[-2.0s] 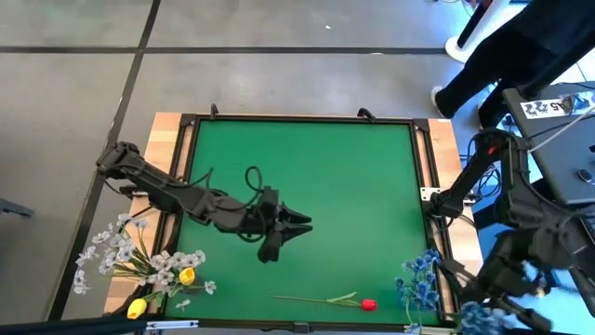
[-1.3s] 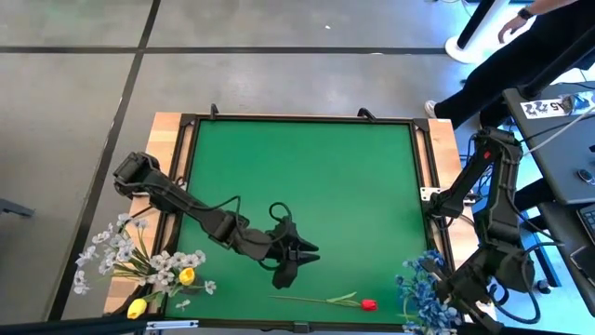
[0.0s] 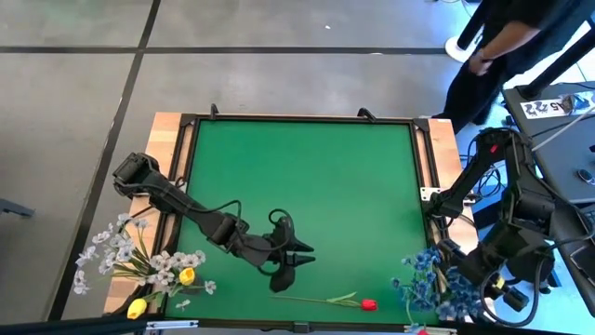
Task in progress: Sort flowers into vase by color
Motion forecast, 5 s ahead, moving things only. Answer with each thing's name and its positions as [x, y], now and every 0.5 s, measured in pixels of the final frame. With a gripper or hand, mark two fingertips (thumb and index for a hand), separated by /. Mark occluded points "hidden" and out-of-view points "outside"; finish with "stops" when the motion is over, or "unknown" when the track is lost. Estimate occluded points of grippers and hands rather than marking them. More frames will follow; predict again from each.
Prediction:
red tulip: [337, 301] [337, 301] [337, 301] [337, 301] [337, 301] [334, 297] [345, 257] [367, 198] [370, 188] [379, 186] [415, 184]
blue hydrangea: [456, 298] [447, 300] stops
hand on the right: [470, 69]/[477, 75] outside outside [397, 7]/[403, 12] outside outside outside outside outside outside outside
robot's left gripper: [313, 252]/[314, 259] [316, 260]/[317, 268] [343, 289]/[343, 298] [336, 292]/[333, 309] [323, 287]/[320, 303] [311, 293]/[310, 296] [310, 267]/[310, 267] [332, 220]/[332, 220] [334, 217]/[334, 217] [328, 216]/[328, 222] [289, 223]/[284, 238]
robot's right gripper: [465, 307]/[450, 293] [454, 294]/[443, 281] [474, 301]/[459, 279] [475, 277]/[469, 253] [469, 273]/[466, 251] [447, 259]/[444, 238] [422, 226]/[421, 206] [380, 214]/[386, 192] [364, 196]/[364, 175] [358, 182]/[358, 180] [423, 213]/[423, 213]

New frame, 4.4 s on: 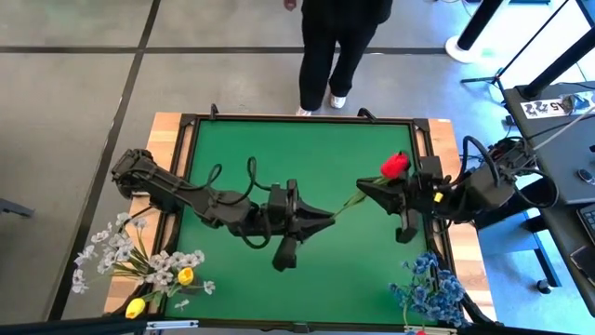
red tulip: [372, 186] [408, 184] [444, 182] [461, 196] [443, 236] [442, 245] [440, 254] [436, 261] [434, 268] [437, 269] [440, 278]
hand on the left: [295, 7]/[290, 11] outside outside outside [377, 69]/[371, 73] [391, 19]/[385, 26] outside outside outside outside [177, 14]/[171, 19]
hand on the right: outside outside outside [430, 24]/[438, 33] outside [512, 33]/[515, 46] outside [349, 51]/[355, 61] [310, 73]/[316, 80] [279, 83]/[287, 87] [208, 74]/[215, 80]
robot's left gripper: [332, 217]/[332, 221] [292, 217]/[288, 232] [291, 222]/[288, 238] [302, 208]/[300, 221] [315, 195]/[316, 207] [317, 187]/[318, 199] [317, 187]/[318, 199] [317, 186]/[319, 198] [317, 187]/[319, 200] [315, 190]/[317, 202] [311, 182]/[314, 194]
robot's right gripper: [356, 182]/[356, 180] [405, 203]/[405, 203] [461, 204]/[460, 204] [448, 194]/[448, 194] [433, 241]/[433, 241] [435, 248]/[435, 248] [430, 261]/[430, 261] [432, 266]/[432, 266] [432, 276]/[428, 272] [452, 272]/[436, 260] [457, 255]/[440, 241]

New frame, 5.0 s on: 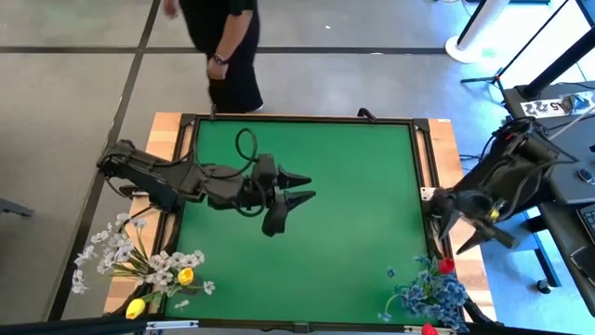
hand on the left: [177, 14]/[171, 19] [132, 48]/[126, 53] [96, 75]/[90, 80] outside outside outside outside outside outside outside outside
hand on the right: [208, 74]/[215, 80] [183, 96]/[189, 102] [163, 114]/[169, 120] outside outside outside outside outside outside outside outside
robot's left gripper: [311, 182]/[314, 194] [307, 179]/[311, 190] [296, 176]/[299, 188] [297, 184]/[297, 185] [245, 161]/[245, 161] [223, 152]/[223, 153] [228, 175]/[228, 176] [224, 185]/[224, 185] [228, 203]/[227, 204] stops
robot's right gripper: [457, 255]/[440, 241] [439, 272]/[426, 257] [431, 257]/[419, 241] [369, 232]/[364, 220] [355, 166]/[354, 164] [350, 163]/[350, 161] [358, 173]/[358, 170] [392, 173]/[392, 171] [378, 181]/[378, 179] [372, 188]/[372, 186] [372, 188]/[372, 186]

